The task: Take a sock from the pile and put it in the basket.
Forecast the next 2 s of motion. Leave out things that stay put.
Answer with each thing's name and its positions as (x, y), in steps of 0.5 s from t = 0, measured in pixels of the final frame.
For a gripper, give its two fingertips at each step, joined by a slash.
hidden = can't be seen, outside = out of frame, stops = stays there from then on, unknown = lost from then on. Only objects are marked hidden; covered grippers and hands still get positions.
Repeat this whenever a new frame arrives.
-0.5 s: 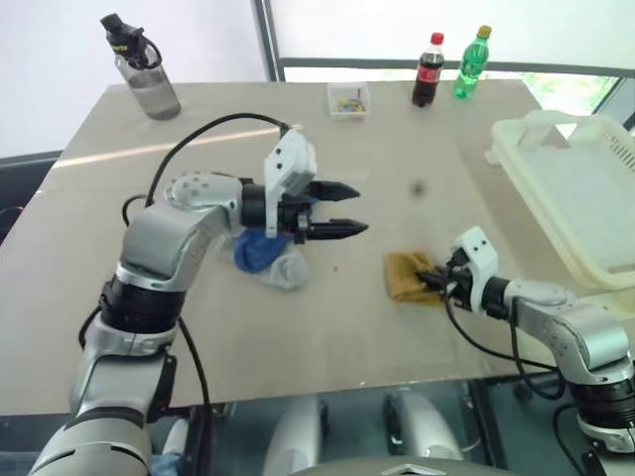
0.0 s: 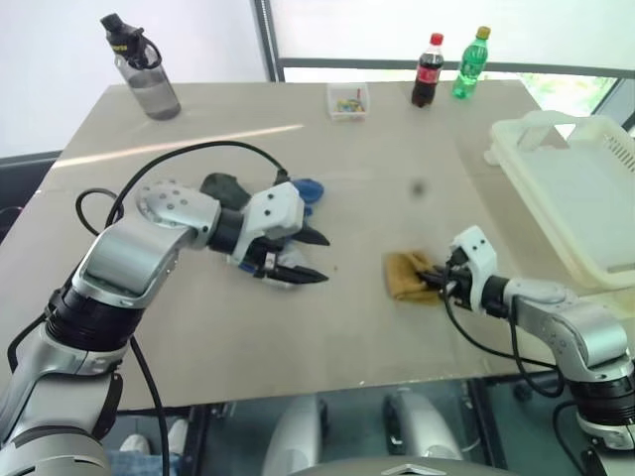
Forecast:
mustard yellow sock: (414, 277) (416, 269) (484, 235) (554, 220) (609, 207)
left gripper: (328, 279)/(330, 244) (327, 277)/(329, 242) (329, 264)/(328, 231) (327, 250)/(325, 217) (324, 241)/(316, 208)
right gripper: (417, 275)/(422, 272) (415, 265)/(419, 261) (490, 218)/(493, 214) (567, 186)/(569, 182) (604, 159)/(606, 155)

